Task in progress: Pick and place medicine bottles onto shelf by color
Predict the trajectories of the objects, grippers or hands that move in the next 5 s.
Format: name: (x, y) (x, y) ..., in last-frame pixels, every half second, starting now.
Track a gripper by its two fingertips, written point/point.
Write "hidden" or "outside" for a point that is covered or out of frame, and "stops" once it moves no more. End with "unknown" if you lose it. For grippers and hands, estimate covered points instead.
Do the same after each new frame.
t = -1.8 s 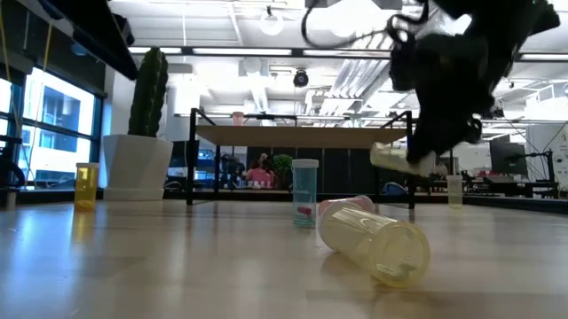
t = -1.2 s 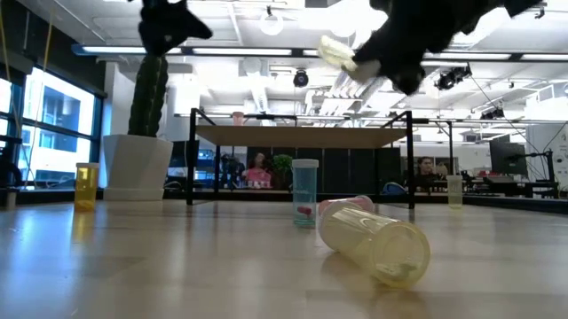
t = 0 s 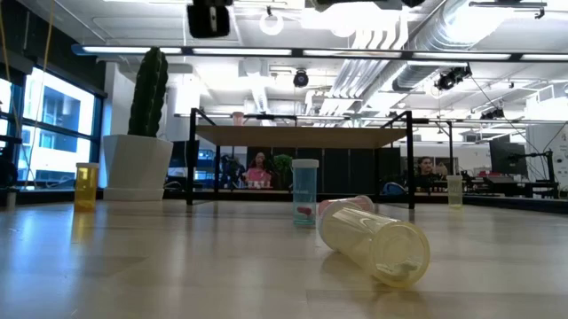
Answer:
pale yellow medicine bottle: hidden hidden (312, 8) (310, 12) (311, 9) (306, 10) (305, 12) (304, 14) stops
robot's left gripper: outside outside (298, 11)/outside (297, 16)/outside (300, 25)/outside (311, 31)/outside (312, 34)/outside (313, 28)/(318, 7) stops
robot's right gripper: outside (322, 11)/(319, 6) (321, 11)/(318, 6) (315, 31)/(311, 24) (317, 14)/(312, 6) (311, 28)/(307, 19) (313, 33)/(309, 24) (313, 35)/(309, 26) (314, 36)/(309, 26) (314, 37)/(308, 22) (313, 34)/(307, 16)

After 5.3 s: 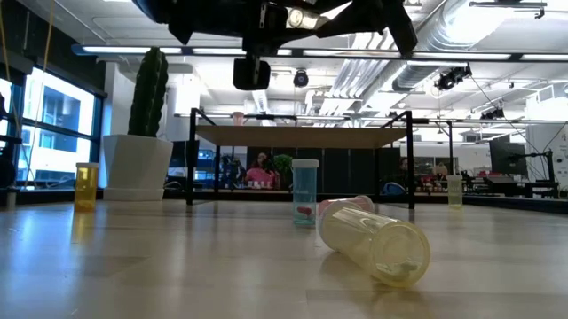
pale yellow medicine bottle: (305, 19) (304, 25) (302, 30) (303, 37) (305, 45) (304, 50) (304, 51) (304, 51) (304, 52) (304, 54) (314, 45)
robot's left gripper: (315, 32)/(317, 15) (315, 42)/(317, 27) (320, 26)/(319, 14) (319, 39)/(320, 33) (307, 63)/(310, 62) (306, 64)/(310, 63) (307, 61)/(311, 59) (307, 61)/(311, 59) (307, 61)/(311, 60) (304, 63)/(310, 60) (282, 54)/(289, 52)
robot's right gripper: (316, 32)/(311, 15) (324, 21)/(320, 4) outside outside (323, 4)/(324, 13) (308, 33)/(310, 39) (304, 35)/(306, 42) (305, 36)/(306, 41) (305, 37)/(306, 42) (305, 39)/(307, 43) (315, 29)/(317, 33)

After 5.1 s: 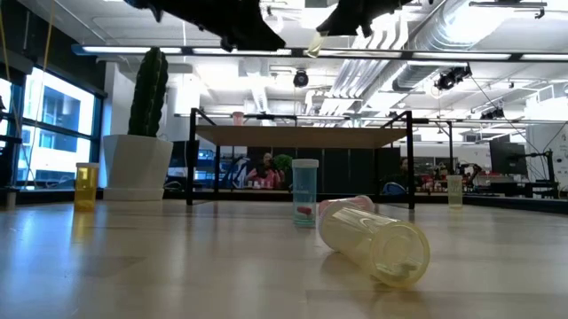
pale yellow medicine bottle: (317, 43) (324, 70) (322, 91) (320, 113) (320, 122) stops
robot's left gripper: (276, 47)/(283, 44) (240, 32)/(245, 25) (238, 55)/(240, 44) (239, 56)/(241, 44) (239, 56)/(241, 44) (239, 56)/(241, 44) (239, 56)/(241, 44) (231, 64)/(233, 52) (200, 91)/(202, 80) (144, 122)/(148, 115) (114, 127)/(123, 119)
robot's right gripper: (319, 31)/(322, 34) (321, 62)/(325, 65) (315, 93)/(319, 95) (314, 112)/(317, 113) (315, 118)/(319, 120) (315, 119)/(320, 121) (312, 112)/(318, 115) (313, 91)/(318, 94) (316, 88)/(320, 92) (312, 85)/(316, 89) (311, 84)/(315, 88)

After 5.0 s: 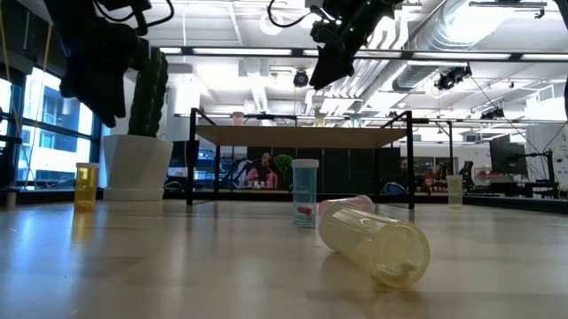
amber medicine bottle: (86, 187) (86, 187) (86, 187) (86, 187) (87, 187) (121, 167) (198, 99) (236, 38) (247, 31) (264, 71) (273, 106)
robot's left gripper: (114, 127)/(123, 119) (103, 141)/(113, 136) (90, 160)/(104, 160) (86, 169)/(101, 171) (88, 172)/(97, 174) (106, 165)/(111, 166) (205, 87)/(208, 86) (231, 25)/(236, 25) (239, 20)/(244, 19) (262, 62)/(266, 61) (269, 102)/(272, 101)
robot's right gripper: (311, 84)/(315, 88) (311, 84)/(315, 88) (311, 84)/(315, 88) (311, 84)/(315, 88) (312, 85)/(316, 89) (312, 85)/(316, 89) (310, 72)/(315, 75) (311, 60)/(316, 64) (319, 66)/(325, 68) (322, 69)/(328, 71) (323, 70)/(329, 72)

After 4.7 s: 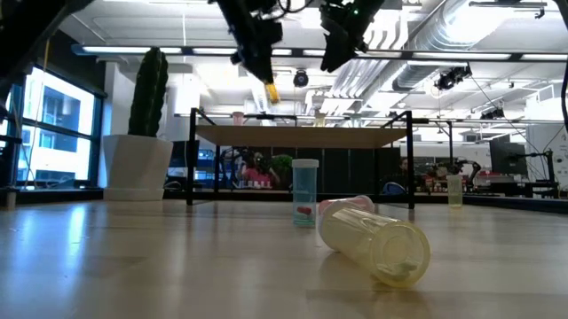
amber medicine bottle: (272, 90) (274, 117) (273, 118) (272, 114) (270, 111) (272, 103) (288, 80) (300, 62) (305, 56) (305, 55) (299, 58)
robot's left gripper: (266, 83)/(270, 83) (271, 108)/(274, 108) (270, 110)/(273, 110) (272, 115)/(275, 114) (272, 115)/(275, 114) (265, 94)/(268, 93) (283, 64)/(285, 62) (296, 52)/(297, 51) (301, 44)/(302, 43) (303, 41)/(304, 40) (303, 40)/(304, 39)
robot's right gripper: (323, 70)/(329, 72) (323, 70)/(329, 72) (324, 71)/(330, 73) (324, 71)/(330, 73) (325, 72)/(331, 74) (319, 66)/(323, 70) (310, 51)/(308, 56) (313, 52)/(310, 56) (316, 54)/(312, 58) (315, 51)/(311, 56) (317, 56)/(314, 60)

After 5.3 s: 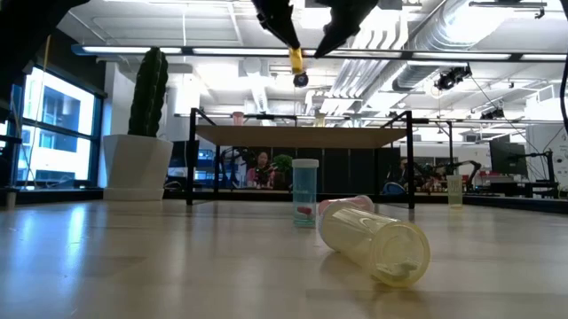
amber medicine bottle: (296, 59) (284, 78) (280, 98) (280, 113) (279, 118) (278, 120) stops
robot's left gripper: (294, 47)/(295, 47) (277, 66)/(279, 64) (279, 88)/(282, 87) (280, 106)/(282, 104) (277, 113)/(280, 112) (277, 115)/(279, 114) (277, 115)/(280, 114) (274, 116)/(278, 115) (278, 108)/(282, 107) (273, 91)/(277, 90) (272, 90)/(275, 84)
robot's right gripper: (319, 51)/(316, 56) (334, 31)/(333, 35) (335, 35)/(334, 39) (336, 35)/(335, 40) (336, 36)/(335, 40) (336, 36)/(335, 40) (336, 36)/(335, 40) (336, 36)/(335, 40) (336, 36)/(335, 40) (336, 36)/(335, 40) (361, 52)/(358, 60)

